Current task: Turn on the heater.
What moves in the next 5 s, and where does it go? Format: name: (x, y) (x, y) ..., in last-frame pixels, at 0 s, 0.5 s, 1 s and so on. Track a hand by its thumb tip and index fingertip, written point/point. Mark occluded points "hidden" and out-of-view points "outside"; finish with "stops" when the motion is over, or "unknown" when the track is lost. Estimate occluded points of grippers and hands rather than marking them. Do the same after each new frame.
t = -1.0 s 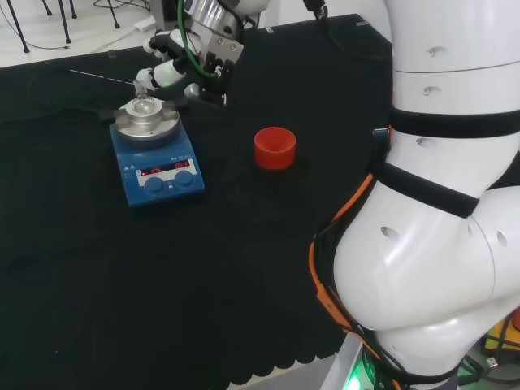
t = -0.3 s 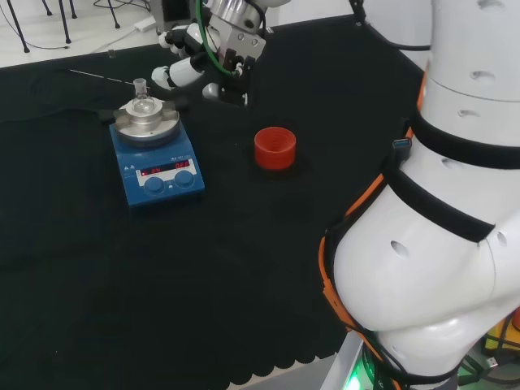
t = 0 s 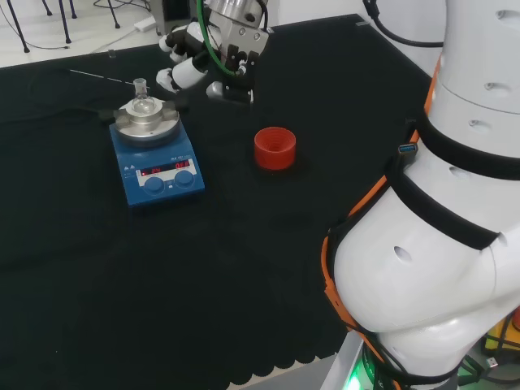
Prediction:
white five-fingered robot hand: (162, 80)/(163, 45) (176, 100)/(167, 65) (174, 102)/(163, 69) (178, 116)/(153, 93) (176, 136)/(147, 121) (174, 151)/(144, 140) (172, 161)/(142, 151) (170, 166)/(141, 159) (174, 169)/(145, 164) (179, 171)/(151, 167) (180, 172)/(152, 169)

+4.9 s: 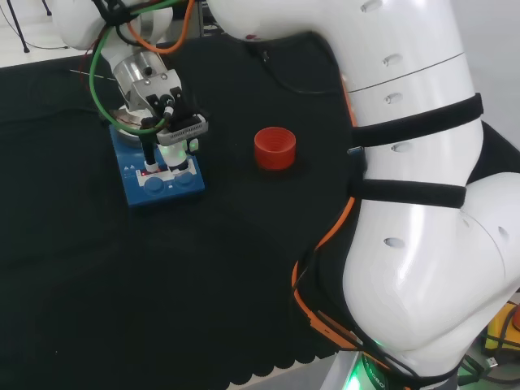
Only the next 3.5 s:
white five-fingered robot hand: (180, 171)/(152, 168) (181, 175)/(154, 172) (178, 177)/(151, 174) (181, 179)/(154, 176) (180, 180)/(154, 178) (179, 181)/(153, 179) (178, 182)/(152, 179) (180, 176)/(153, 174)

